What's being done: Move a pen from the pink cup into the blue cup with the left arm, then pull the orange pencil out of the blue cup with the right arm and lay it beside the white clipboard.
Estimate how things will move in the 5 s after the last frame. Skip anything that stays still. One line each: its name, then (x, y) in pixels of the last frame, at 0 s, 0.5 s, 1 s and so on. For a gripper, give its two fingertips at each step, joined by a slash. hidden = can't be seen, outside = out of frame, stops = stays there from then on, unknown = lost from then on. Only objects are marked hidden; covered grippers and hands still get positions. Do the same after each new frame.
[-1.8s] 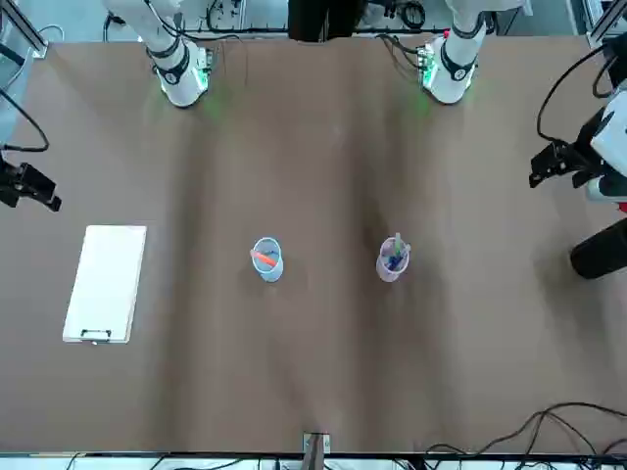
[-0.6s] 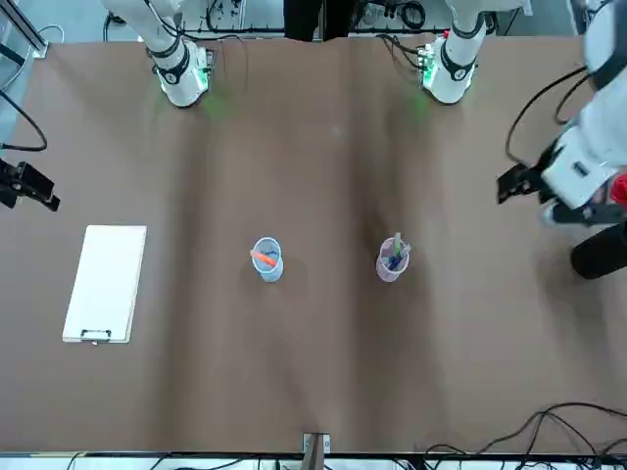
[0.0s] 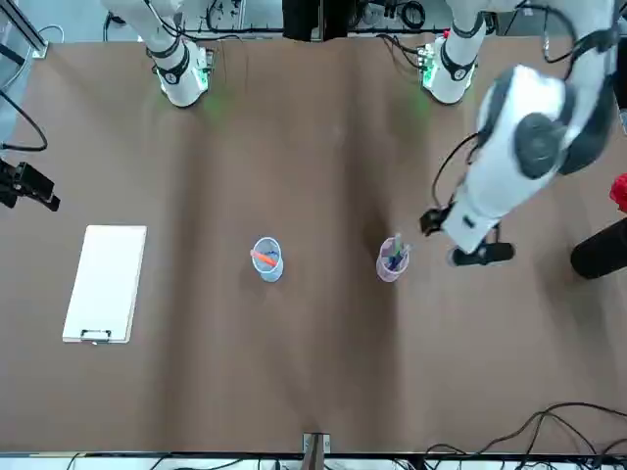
right gripper: (421, 226)/(425, 235) (375, 246)/(380, 253) (384, 256)/(392, 258) (388, 254)/(396, 256) (391, 252)/(398, 254) (392, 250)/(398, 252) (392, 250)/(397, 252) (393, 251)/(397, 252) (392, 249)/(396, 251) (391, 246)/(395, 248) (389, 243)/(393, 245)

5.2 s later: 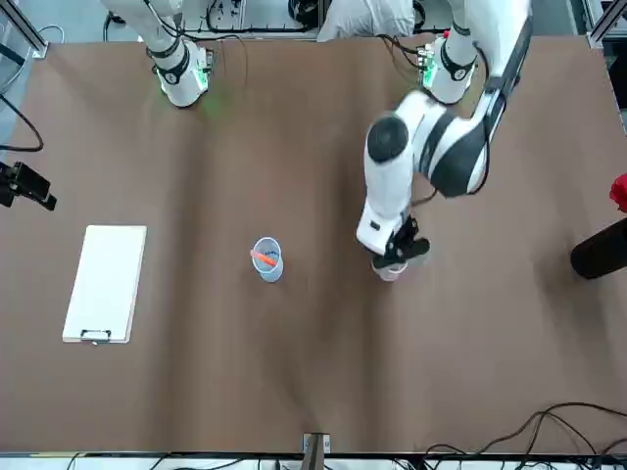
blue pen: hidden (351, 223) (295, 221) (285, 232) (276, 243) (270, 251) (269, 255) stops
left gripper: (52, 210)/(56, 201) (52, 210)/(56, 201) (44, 210)/(48, 201) (45, 208)/(50, 200) (46, 207)/(51, 198) (52, 207)/(57, 198) (66, 207)/(70, 198) (103, 227)/(107, 219) (166, 250)/(169, 242) (214, 258)/(219, 252) (233, 258)/(238, 252)
right gripper: (389, 242)/(393, 244) (348, 218)/(353, 220) (294, 219)/(299, 221) (284, 228)/(289, 230) (274, 237)/(279, 239) (283, 248)/(290, 250) (323, 260)/(330, 265) (383, 257)/(390, 265) (458, 230)/(462, 238) (504, 201)/(508, 209) (509, 183)/(512, 192)

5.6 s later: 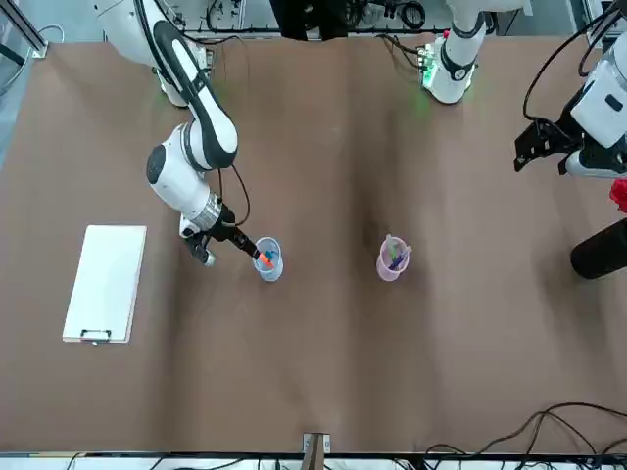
orange pencil: (263, 258) (263, 258) (263, 258) (263, 258) (263, 258) (263, 258) (263, 258) (260, 257) (253, 257) (247, 257) (221, 251)
left gripper: (256, 258)/(261, 253) (256, 258)/(260, 253) (255, 257)/(259, 252) (255, 256)/(259, 252) (255, 255)/(259, 251) (256, 255)/(260, 251) (256, 255)/(260, 250) (252, 254)/(256, 249) (244, 254)/(248, 249) (235, 253)/(239, 248) (210, 248)/(213, 243)

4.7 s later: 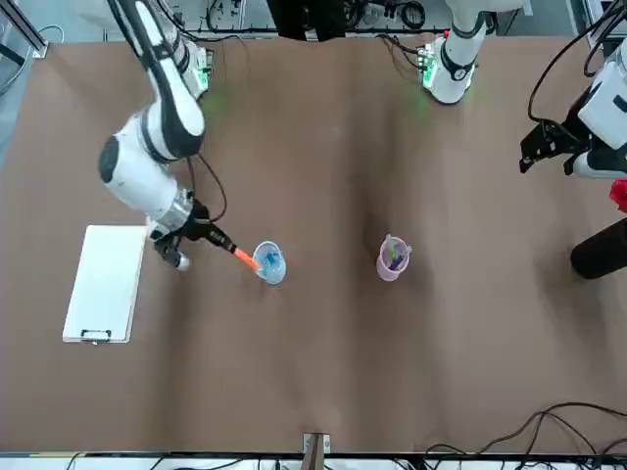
orange pencil: (244, 257) (205, 247) (176, 243) (164, 250) (165, 260) (165, 268) (166, 274) (162, 279) stops
left gripper: (232, 253)/(236, 248) (195, 245)/(198, 239) (168, 244)/(171, 238) (161, 254)/(161, 248) (161, 269)/(161, 262) (165, 287)/(164, 279) (166, 298)/(166, 289) (156, 299)/(156, 290) (115, 286)/(117, 276) (75, 272)/(78, 262) (53, 218)/(57, 209)

